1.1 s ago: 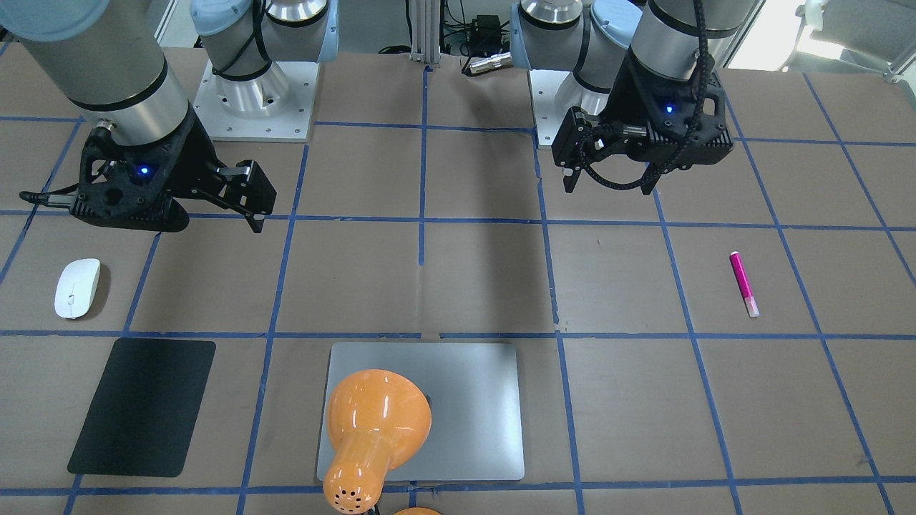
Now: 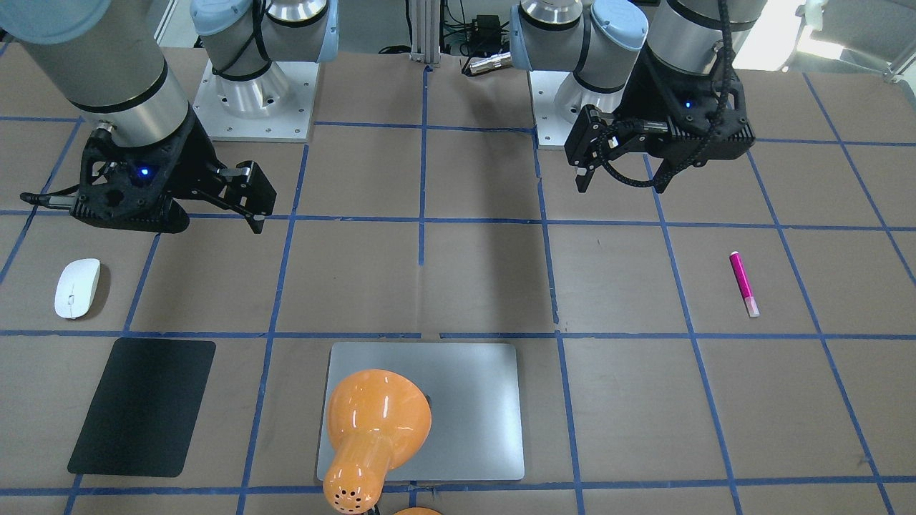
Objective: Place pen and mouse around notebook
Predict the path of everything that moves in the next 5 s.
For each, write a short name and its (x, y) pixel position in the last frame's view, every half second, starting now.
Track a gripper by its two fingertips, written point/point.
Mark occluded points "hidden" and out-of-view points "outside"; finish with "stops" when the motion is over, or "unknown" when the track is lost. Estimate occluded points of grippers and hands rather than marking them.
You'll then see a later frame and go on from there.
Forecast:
pink pen: (744, 283) (744, 283) (744, 283) (744, 283) (744, 283) (744, 283) (740, 282) (722, 281) (625, 274) (527, 268) (441, 262)
white computer mouse: (77, 288) (77, 288) (77, 288) (77, 288) (77, 288) (77, 288) (77, 288) (76, 289) (64, 300) (53, 310) (50, 326)
robot's left gripper: (652, 190)/(582, 189) (703, 182)/(635, 181) (770, 226)/(713, 219) (772, 261)/(723, 252) (763, 280)/(718, 273) (753, 286)/(720, 284) (741, 287)/(733, 287) (732, 284)/(724, 285) (655, 284)/(649, 288) (526, 270)/(522, 278) (441, 259)/(439, 267)
robot's right gripper: (259, 229)/(185, 223) (259, 229)/(186, 224) (257, 232)/(184, 227) (204, 248)/(134, 244) (126, 290)/(62, 290) (112, 294)/(54, 298) (98, 284)/(42, 287) (100, 281)/(46, 284) (100, 280)/(48, 283) (83, 284)/(46, 286) (68, 311)/(27, 313)

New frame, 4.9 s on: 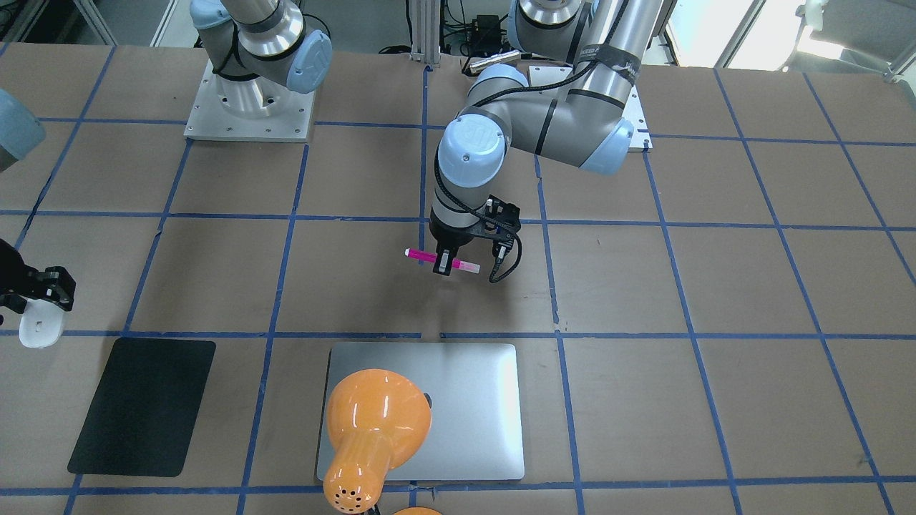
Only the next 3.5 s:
pink pen: (442, 262) (433, 267) (425, 272) stops
white computer mouse: (43, 319) (92, 373) (138, 422) (145, 421) stops
robot's left gripper: (446, 258)/(444, 266) (423, 273)/(422, 281) (432, 265)/(429, 283) (473, 229)/(451, 274) (576, 184)/(523, 209) (633, 164)/(573, 165) (644, 171)/(578, 167) (645, 171)/(579, 167)
robot's right gripper: (67, 305)/(26, 307) (112, 381)/(68, 382) (160, 415)/(121, 415) (170, 413)/(114, 411) (205, 380)/(135, 381) (282, 255)/(206, 253) (269, 216)/(194, 212) (268, 226)/(196, 220)

